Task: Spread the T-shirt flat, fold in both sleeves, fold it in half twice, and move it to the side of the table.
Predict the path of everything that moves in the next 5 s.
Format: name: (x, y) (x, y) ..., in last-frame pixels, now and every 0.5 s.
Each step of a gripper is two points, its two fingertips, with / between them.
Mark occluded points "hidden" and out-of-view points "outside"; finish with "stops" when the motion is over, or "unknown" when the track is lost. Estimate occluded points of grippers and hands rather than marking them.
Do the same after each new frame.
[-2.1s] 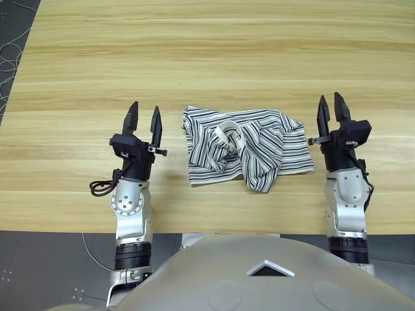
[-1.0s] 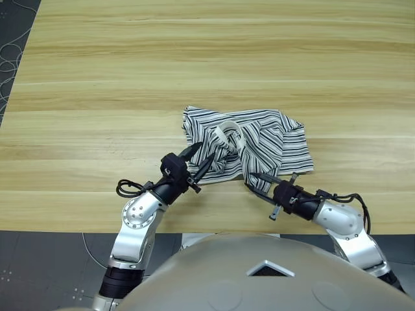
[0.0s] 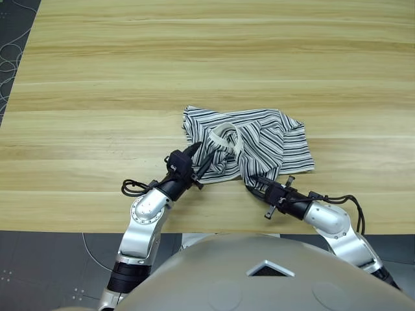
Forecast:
black-and-white striped T-shirt: (246, 146) (246, 144) (246, 143) (247, 130) (248, 117) (240, 114) (226, 119) (213, 127) (230, 140) (239, 121) (236, 108)
left gripper: (202, 142)/(215, 150) (202, 147)/(215, 155) (208, 150)/(213, 152) (187, 114)/(191, 116) (166, 77)/(169, 80) outside outside outside (162, 102)/(162, 106) (161, 69)/(162, 73) (161, 40)/(167, 43)
right gripper: (246, 186)/(252, 176) (248, 179)/(251, 176) (248, 174)/(250, 172) (287, 128)/(289, 126) (327, 82)/(329, 79) outside outside outside (340, 82)/(342, 78) (327, 59)/(329, 57) (305, 40)/(310, 35)

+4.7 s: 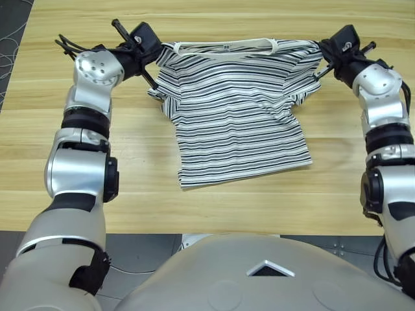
black-and-white striped T-shirt: (237, 107) (235, 109) (234, 111) (233, 108) (225, 86) (222, 83) stops
left gripper: (161, 48)/(163, 51) (161, 35)/(170, 38) (173, 44)/(185, 48) (217, 111)/(218, 118) (206, 81)/(210, 88) (202, 76)/(206, 84) stops
right gripper: (318, 45)/(320, 42) (297, 38)/(303, 30) (275, 52)/(283, 41) (255, 126)/(257, 114) (253, 88)/(259, 77) (317, 47)/(327, 35) (300, 91)/(306, 79) (282, 105)/(286, 95) (274, 136)/(275, 124) (269, 138)/(271, 127) (281, 136)/(285, 125)

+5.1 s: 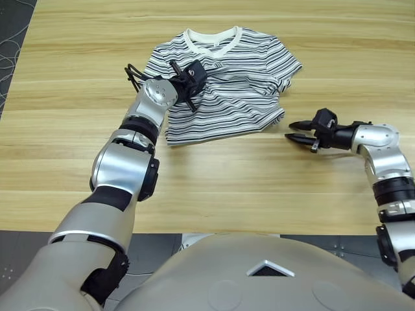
right gripper: (285, 135)/(289, 125) (273, 129)/(278, 119) (269, 124)/(275, 117) (270, 134)/(273, 130) (271, 173)/(274, 169) (284, 165)/(286, 162) (297, 158)/(299, 155) (307, 154)/(309, 148) (298, 109)/(305, 98) (281, 86)/(289, 75) (273, 93)/(281, 82)

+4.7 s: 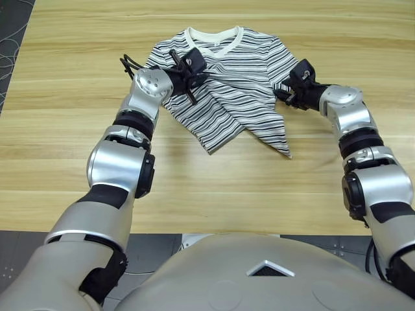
black-and-white striped T-shirt: (224, 87) (230, 85) (237, 82) (244, 80) (247, 77) (250, 75) (250, 88) (236, 124) (235, 121) stops
left gripper: (204, 68)/(208, 76) (211, 83)/(214, 90) (218, 98)/(220, 105) (224, 113)/(226, 120) (212, 102)/(215, 108) (206, 98)/(208, 104) (218, 122)/(218, 130) (211, 122)/(213, 130) (184, 59)/(190, 64) (143, 103)/(148, 101) (141, 118)/(145, 113)
right gripper: (274, 91)/(281, 82) (273, 94)/(280, 83) (272, 96)/(279, 84) (271, 98)/(278, 86) (278, 68)/(287, 59) (282, 49)/(292, 41) (273, 66)/(283, 55) (284, 57)/(294, 48) (303, 48)/(315, 43) (317, 45)/(329, 43) (320, 48)/(333, 47)

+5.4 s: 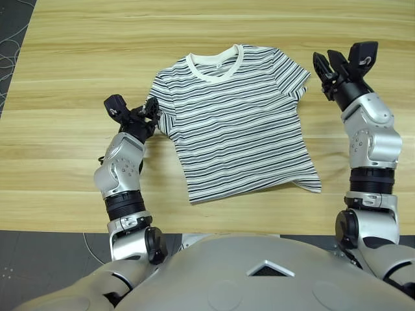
left gripper: (150, 105)/(155, 98) (150, 104)/(152, 103) (145, 88)/(148, 86) (157, 83)/(160, 81) (180, 85)/(184, 84) (193, 78)/(198, 74) (182, 34)/(189, 34) (170, 41)/(177, 40) (162, 36)/(170, 36) (160, 33)/(168, 32) (161, 31)/(169, 30)
right gripper: (314, 52)/(327, 50) (315, 45)/(329, 42) (313, 43)/(327, 40) (310, 44)/(324, 42) (305, 48)/(319, 45) (303, 52)/(317, 50) (301, 63)/(314, 65) (295, 69)/(305, 77) (293, 69)/(299, 74) (290, 66)/(293, 69) (274, 56)/(276, 59)

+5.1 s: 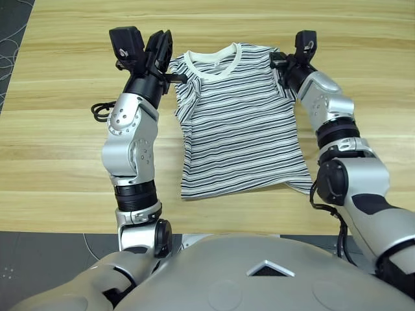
left gripper: (161, 30)/(169, 30) (163, 28)/(171, 27) (165, 27)/(173, 27) (164, 24)/(171, 24) (163, 21)/(171, 20) (147, 118)/(156, 119) (171, 188)/(181, 194) (176, 185)/(185, 198) (181, 189)/(192, 202) (183, 181)/(189, 194) (187, 194)/(189, 197)
right gripper: (271, 54)/(273, 57) (246, 85)/(248, 87) (245, 80)/(246, 82) (253, 65)/(258, 69) (267, 32)/(276, 32) (323, 113)/(332, 107) (313, 170)/(320, 160) (309, 181)/(313, 170) (304, 180)/(309, 168) stops

